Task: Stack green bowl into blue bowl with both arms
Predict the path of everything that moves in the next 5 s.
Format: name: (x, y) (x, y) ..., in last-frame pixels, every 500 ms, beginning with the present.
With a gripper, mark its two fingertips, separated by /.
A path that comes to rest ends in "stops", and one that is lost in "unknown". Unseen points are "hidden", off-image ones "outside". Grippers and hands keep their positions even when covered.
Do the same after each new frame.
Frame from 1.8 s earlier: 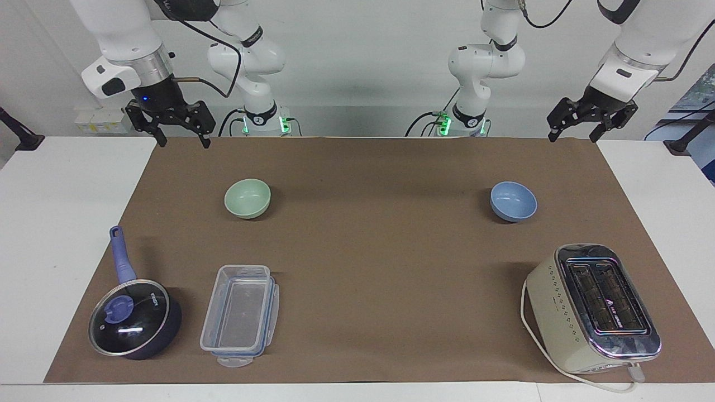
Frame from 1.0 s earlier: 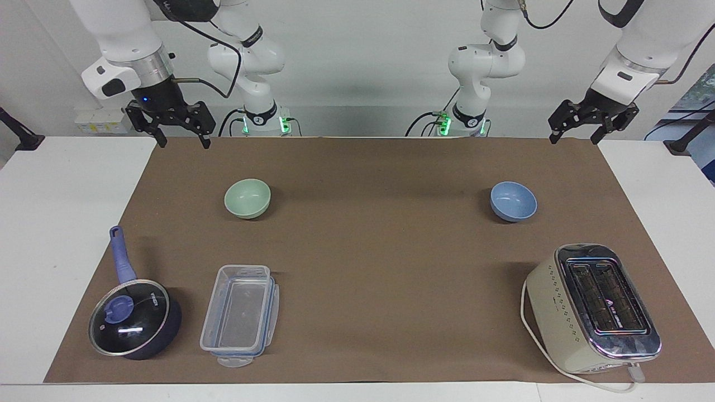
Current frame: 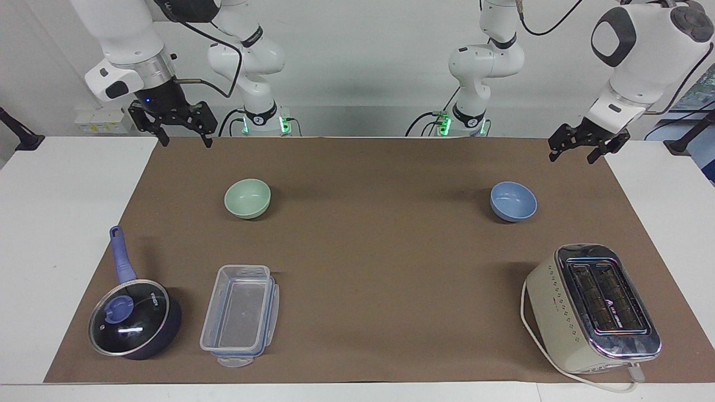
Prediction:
robot's left gripper: (548, 165)/(582, 167) (531, 173)/(563, 174) (515, 178)/(545, 179) (500, 186)/(528, 188) (507, 189)/(514, 190) (519, 183)/(519, 184) (536, 161)/(537, 161) (535, 161)/(537, 161) (524, 162)/(546, 164) (507, 179)/(537, 182) (497, 191)/(522, 193)

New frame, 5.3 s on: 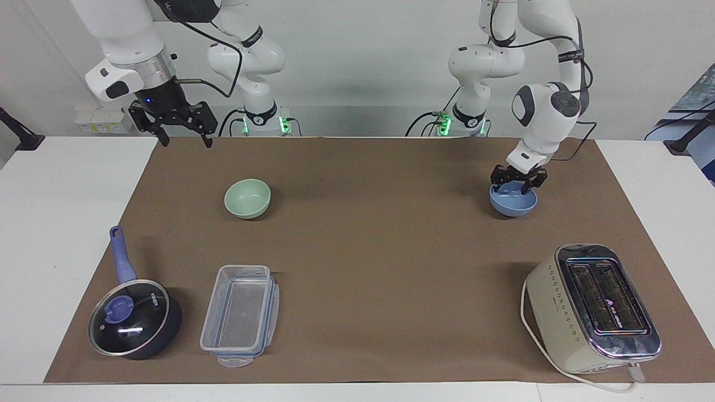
blue bowl: (513, 199) (513, 200) (513, 201) (513, 201) (513, 201) (513, 201) (513, 201) (513, 201) (513, 201) (511, 198) (497, 192)
robot's left gripper: (502, 194)/(514, 194) (517, 183)/(517, 183) (516, 168)/(517, 168) (514, 169)/(521, 170) (506, 168)/(536, 169) (514, 169)/(544, 169) (519, 166)/(549, 165) (537, 179)/(566, 179) (517, 197)/(545, 197) (519, 203)/(526, 203) (516, 197)/(518, 197)

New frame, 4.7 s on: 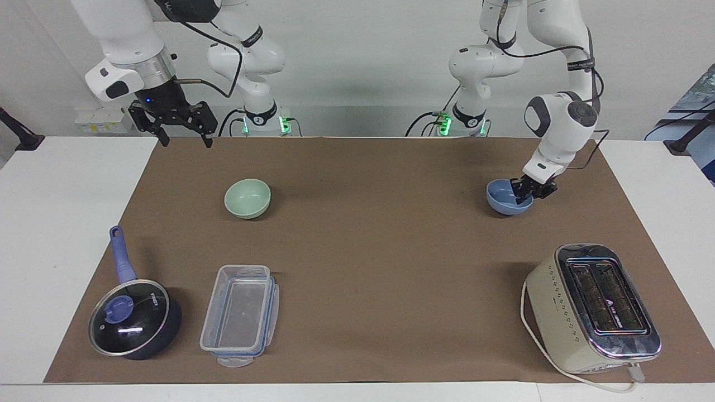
blue bowl: (509, 197) (489, 189) (436, 190) (388, 193) (377, 194) stops
robot's left gripper: (522, 202)/(525, 203) (505, 195)/(506, 196) (452, 196)/(454, 196) (399, 198)/(401, 198) (390, 198)/(401, 200) (418, 199)/(448, 199) (487, 203)/(516, 199) (538, 183)/(573, 183) (548, 163)/(585, 163) (551, 158)/(589, 158) (551, 158)/(589, 158)
robot's right gripper: (168, 143)/(208, 144) (168, 143)/(208, 144) (166, 143)/(206, 144) (166, 143)/(206, 144) (166, 143)/(206, 144) (164, 143)/(204, 145) (164, 143)/(204, 145) (164, 145)/(204, 147) (171, 150)/(210, 151) (187, 159)/(223, 160) (205, 174)/(237, 175)

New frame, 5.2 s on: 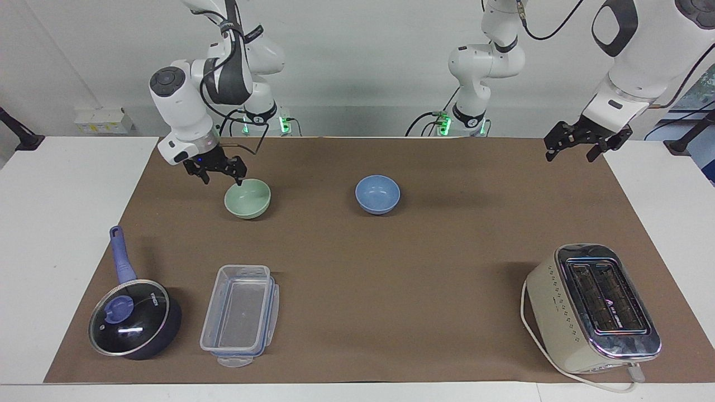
green bowl: (247, 199) (247, 199) (247, 199) (247, 199) (254, 191) (287, 183) (350, 178) (378, 182) stops
robot's right gripper: (209, 183)/(239, 185) (207, 192)/(235, 195) (215, 195)/(234, 197) (226, 196)/(232, 197) (232, 188)/(233, 188) (288, 171)/(290, 171) (340, 172)/(341, 172) (353, 182)/(354, 182) stops

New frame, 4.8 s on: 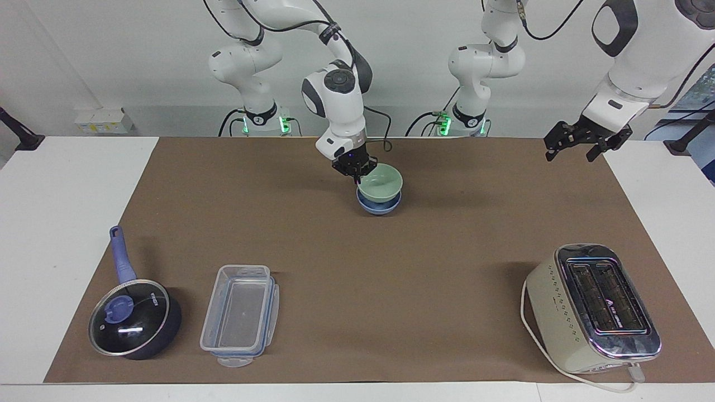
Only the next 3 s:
robot's right gripper: (357, 182)/(358, 182) (358, 185)/(359, 185) (350, 185)/(365, 185) (308, 168)/(341, 169) (211, 156)/(248, 158) (175, 129)/(216, 134) (171, 133)/(213, 138)

